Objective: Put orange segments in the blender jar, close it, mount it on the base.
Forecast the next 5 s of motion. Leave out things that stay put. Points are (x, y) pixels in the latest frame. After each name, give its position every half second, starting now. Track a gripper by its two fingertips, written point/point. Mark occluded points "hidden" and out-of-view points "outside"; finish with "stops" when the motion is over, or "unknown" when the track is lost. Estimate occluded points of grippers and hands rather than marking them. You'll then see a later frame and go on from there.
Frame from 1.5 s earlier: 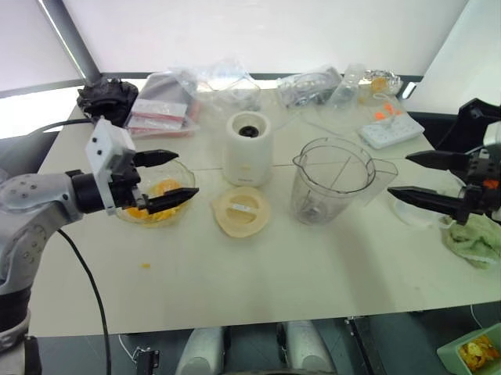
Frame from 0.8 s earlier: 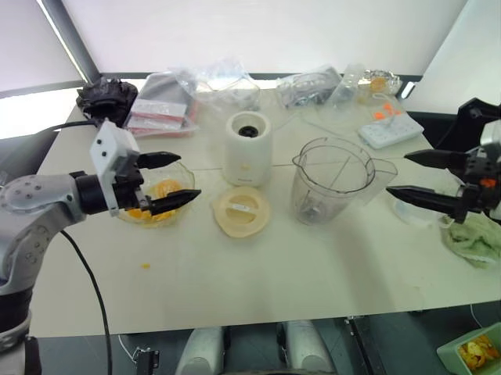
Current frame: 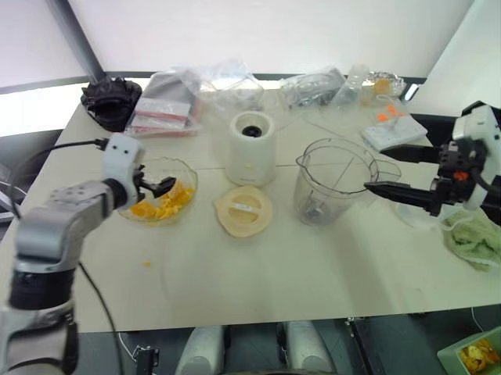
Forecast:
peeled orange segments: (170, 190) (170, 190) (170, 190) (168, 185) (164, 175) (160, 164) (159, 175) (170, 191) stops
left gripper: (146, 166)/(175, 180) (150, 172)/(178, 182) (153, 177)/(181, 184) (156, 176)/(179, 180) (154, 169)/(170, 170) (153, 161)/(160, 160) (143, 137)/(148, 135) (154, 130)/(160, 130) (160, 182)/(172, 184) (165, 184)/(184, 189) (167, 182)/(186, 187)
right gripper: (379, 152)/(363, 184) (375, 150)/(358, 183) (372, 148)/(353, 181) (371, 147)/(352, 180) (372, 146)/(353, 179) (374, 144)/(354, 177) (375, 145)/(354, 178) (376, 146)/(356, 179) (371, 147)/(351, 180) (367, 146)/(348, 179) (367, 145)/(347, 179)

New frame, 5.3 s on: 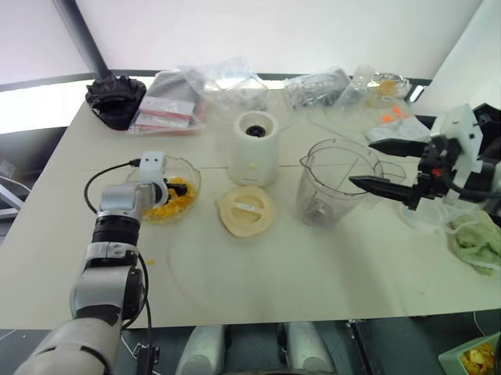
peeled orange segments: (172, 191) (172, 192) (172, 192) (169, 163) (166, 128) (227, 73) (327, 81) (346, 144) (325, 183) (314, 202) (314, 202)
left gripper: (168, 183)/(187, 188) (172, 187)/(182, 191) (170, 188)/(176, 191) (167, 159)/(173, 159) (163, 123)/(169, 120) (229, 65)/(235, 60) (332, 72)/(339, 70) (352, 141)/(360, 144) (339, 154)/(347, 170) (337, 111)/(351, 141) (266, 117)/(283, 140)
right gripper: (368, 145)/(348, 178) (364, 144)/(344, 177) (363, 141)/(344, 175) (366, 141)/(346, 175) (368, 141)/(349, 175) (383, 143)/(358, 177) (418, 154)/(383, 187) (438, 166)/(396, 195) (436, 173)/(394, 201) (432, 184)/(390, 209) (440, 206)/(398, 225)

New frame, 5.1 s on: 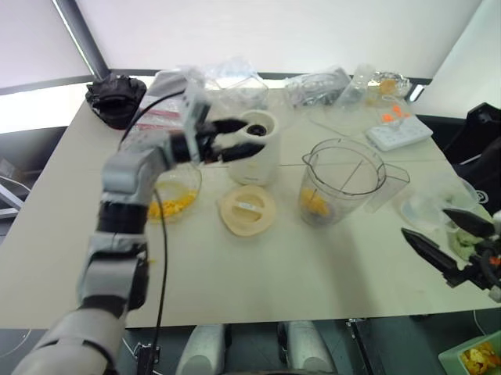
translucent measuring cup: (437, 202) (442, 208) (439, 204) (437, 202) (436, 202) (435, 202) (435, 203) (436, 199) (438, 192) (439, 185) (452, 145)
left gripper: (248, 123)/(265, 145) (239, 193)/(254, 219) (247, 197)/(263, 224) (251, 200)/(267, 227) (248, 199)/(265, 226) (246, 198)/(263, 226) (244, 197)/(261, 225) (243, 197)/(261, 223) (243, 195)/(261, 222) (243, 193)/(260, 221) (247, 182)/(265, 210)
right gripper: (442, 210)/(401, 228) (492, 237)/(452, 236) (493, 228)/(458, 232) (489, 219)/(460, 225) (480, 211)/(458, 217) (473, 209)/(457, 214) (462, 208)/(451, 212) (457, 202)/(448, 204) (463, 195)/(455, 197) (470, 188)/(461, 191) (478, 140)/(467, 146)

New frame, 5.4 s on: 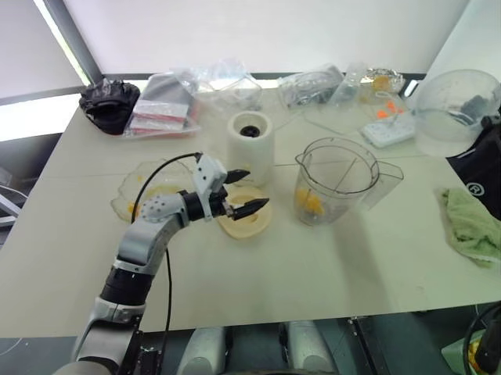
translucent measuring cup: (457, 112) (437, 124) (423, 127) (424, 131) (444, 153) (447, 177) (433, 190) (428, 195) (432, 198) (436, 203) (438, 203)
left gripper: (250, 172)/(269, 199) (250, 170)/(269, 198) (250, 170)/(268, 198) (249, 170)/(267, 198) (248, 170)/(266, 198) (246, 171)/(266, 198) (245, 171)/(264, 198) (244, 172)/(264, 199) (245, 173)/(264, 201) (242, 171)/(258, 200) (246, 183)/(247, 201)
right gripper: (479, 98)/(465, 107) (470, 103)/(461, 110) (462, 100)/(455, 105) (467, 112)/(460, 117) (482, 146)/(474, 150) (477, 179)/(468, 182) (461, 194)/(452, 196) (469, 202)/(452, 203) (485, 213)/(458, 213) (470, 238)/(436, 230) (435, 208)/(405, 221)

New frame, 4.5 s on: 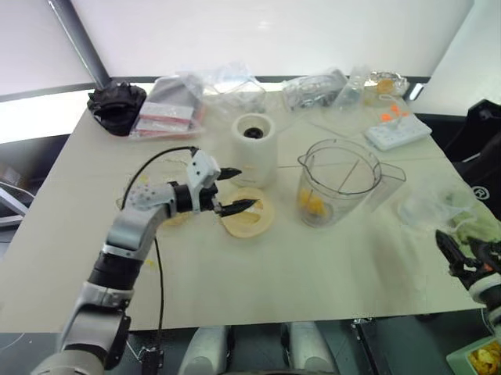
peeled orange segments: (311, 202) (315, 202) (315, 202) (315, 202) (315, 202) (315, 202) (315, 202) (294, 204) (266, 219) (254, 229) (254, 229)
clear blender jar: (337, 183) (343, 183) (343, 183) (343, 183) (343, 183) (343, 183) (343, 183) (324, 179) (288, 190) (270, 199) (269, 199)
beige blender lid: (246, 211) (249, 212) (249, 212) (250, 214) (253, 203) (254, 192) (247, 183) (248, 124) (286, 101) (296, 143) (279, 180)
left gripper: (242, 171)/(258, 200) (246, 183)/(247, 201) (250, 194)/(250, 211) (255, 205)/(256, 216) (257, 193)/(259, 204) (256, 182)/(260, 193) (250, 172)/(253, 183) (249, 110)/(255, 124) (283, 82)/(291, 101) (298, 126)/(302, 144) (286, 166)/(288, 180)
right gripper: (470, 238)/(436, 230) (435, 208)/(405, 221) (428, 204)/(397, 219) (427, 198)/(394, 214) (416, 197)/(384, 206) (406, 192)/(375, 197) (392, 185)/(367, 186) (363, 177)/(347, 178) (325, 181)/(313, 184) (307, 187)/(297, 190) (307, 187)/(297, 190)

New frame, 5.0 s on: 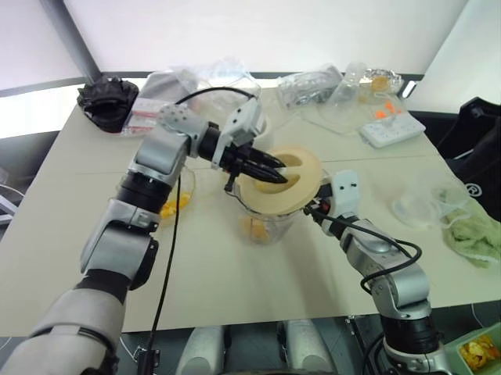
peeled orange segments: (254, 229) (254, 229) (252, 228) (250, 229) (248, 230) (259, 226) (267, 221) (272, 218) (275, 215) (278, 208) (284, 199)
clear blender jar: (269, 199) (269, 199) (267, 198) (262, 197) (258, 197) (261, 192) (268, 188) (273, 185) (276, 182) (281, 175) (291, 164)
beige blender lid: (279, 180) (279, 180) (276, 175) (271, 174) (265, 173) (258, 179) (265, 175) (270, 172) (272, 167) (276, 157) (288, 145)
left gripper: (286, 166)/(288, 180) (287, 167)/(287, 182) (283, 162)/(285, 177) (277, 160)/(280, 174) (270, 158)/(274, 172) (262, 165)/(266, 179) (269, 162)/(274, 174) (274, 158)/(280, 170) (267, 145)/(279, 166) (258, 118)/(278, 143) (229, 93)/(258, 109)
right gripper: (307, 187)/(297, 190) (307, 187)/(297, 191) (306, 185)/(296, 188) (304, 184)/(294, 188) (303, 182)/(292, 188) (307, 172)/(297, 177) (314, 168)/(305, 173) (321, 165)/(311, 170) (326, 161)/(314, 166) (334, 154)/(320, 158) (347, 144)/(331, 149)

